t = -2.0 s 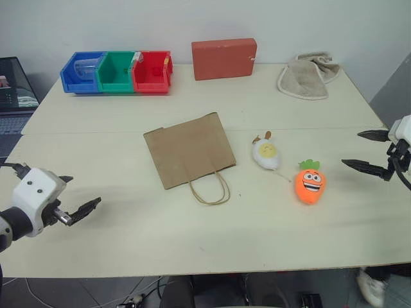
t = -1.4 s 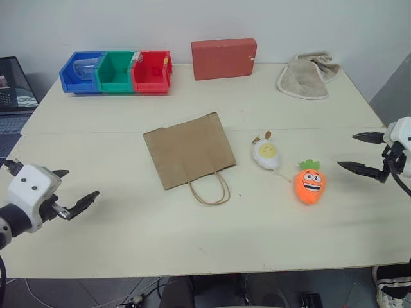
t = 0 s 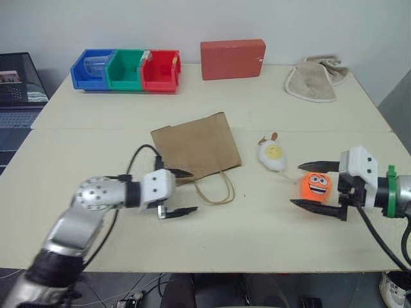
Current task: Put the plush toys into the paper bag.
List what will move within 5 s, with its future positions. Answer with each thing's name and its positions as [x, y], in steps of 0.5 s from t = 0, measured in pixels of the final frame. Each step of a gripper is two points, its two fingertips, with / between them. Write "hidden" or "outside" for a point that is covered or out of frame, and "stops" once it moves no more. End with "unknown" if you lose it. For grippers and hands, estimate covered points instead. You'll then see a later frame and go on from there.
brown paper bag: [197, 150] [197, 150] [198, 148] [200, 146] [202, 140] [198, 133] [200, 133] [202, 136] [199, 137] [200, 137] [202, 138]
fried egg plush toy: [272, 154] [272, 154] [272, 154] [272, 154] [272, 154] [272, 154] [272, 154] [271, 154] [268, 152] [263, 152] [239, 151]
left gripper: [194, 175]/[198, 208] [213, 185]/[213, 199] [213, 177]/[214, 180] [213, 144]/[214, 147] [213, 108]/[213, 111] [217, 77]/[218, 80] [217, 113]/[218, 117] [218, 128]/[219, 131] [216, 130]/[216, 133] [213, 128]/[214, 132] [217, 129]/[217, 132]
right gripper: [297, 167]/[290, 200] [291, 174]/[282, 207] [269, 174]/[262, 202] [222, 166]/[220, 170] [209, 154]/[207, 159] [206, 150]/[203, 155] [208, 141]/[202, 150] [243, 145]/[234, 165] [273, 152]/[268, 171] [273, 153]/[273, 161] [261, 146]/[258, 161]

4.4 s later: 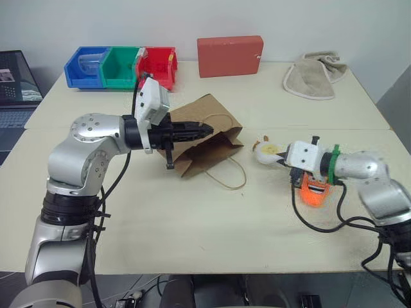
fried egg plush toy: [268, 153] [243, 151] [219, 150] [201, 149] stops
orange carrot plush toy: [314, 185] [315, 185] [316, 186] [318, 186] [317, 186] [302, 177] [242, 159] [211, 147] [217, 150] [218, 152] [214, 152]
left gripper: [213, 128]/[213, 132] [216, 129]/[217, 132] [219, 129]/[220, 132] [223, 131]/[224, 134] [222, 133]/[223, 137] [218, 131]/[219, 135] [220, 124]/[220, 127] stops
right gripper: [275, 154]/[276, 161] [263, 147]/[261, 161] [251, 140]/[246, 161] [261, 143]/[255, 170] [312, 174]/[309, 189] [307, 171]/[305, 178] [247, 154]/[246, 160] [214, 142]/[213, 148] [218, 137]/[212, 153] [226, 137]/[219, 164] [222, 146]/[217, 166]

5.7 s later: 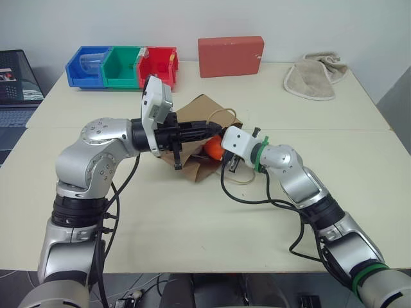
brown paper bag: [200, 138] [201, 139] [201, 139] [201, 139] [210, 136] [223, 131] [238, 139] stops
fried egg plush toy: [196, 148] [196, 148] [196, 148] [196, 148] [206, 147] [222, 145] hidden hidden hidden hidden hidden
orange carrot plush toy: [215, 145] [216, 144] [216, 146] [217, 146] [225, 141] [238, 132] [254, 123] stops
left gripper: [221, 127]/[222, 130] [221, 128]/[222, 131] [222, 128]/[222, 131] [222, 127]/[222, 131] [220, 106]/[221, 109] [217, 71]/[218, 74] [224, 83]/[225, 86] [195, 85]/[208, 106] [194, 101]/[210, 123] [202, 116]/[220, 136] [210, 129]/[226, 144]
right gripper: [217, 134]/[218, 153] [219, 133]/[217, 146] [241, 144]/[235, 163] [252, 156]/[242, 173] [261, 150]/[254, 159] [282, 135]/[281, 138] [279, 117]/[278, 120] [307, 89]/[294, 102] [307, 94]/[291, 118] [292, 113]/[279, 145] [281, 130]/[271, 167]

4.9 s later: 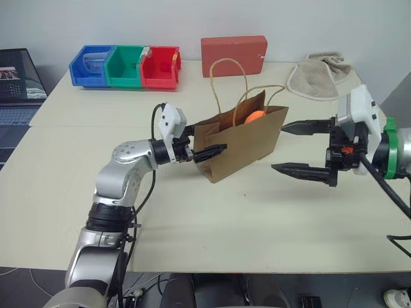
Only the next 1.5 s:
brown paper bag: [239, 138] [240, 139] [259, 154] [259, 157]
orange carrot plush toy: [256, 123] [256, 123] [272, 143] [275, 148]
left gripper: [209, 128]/[227, 146] [217, 133]/[220, 137] [228, 140]/[230, 145] [227, 142]/[231, 155]
right gripper: [280, 128]/[270, 166] [284, 136]/[273, 172] [329, 136]/[311, 172] [335, 140]/[316, 176]

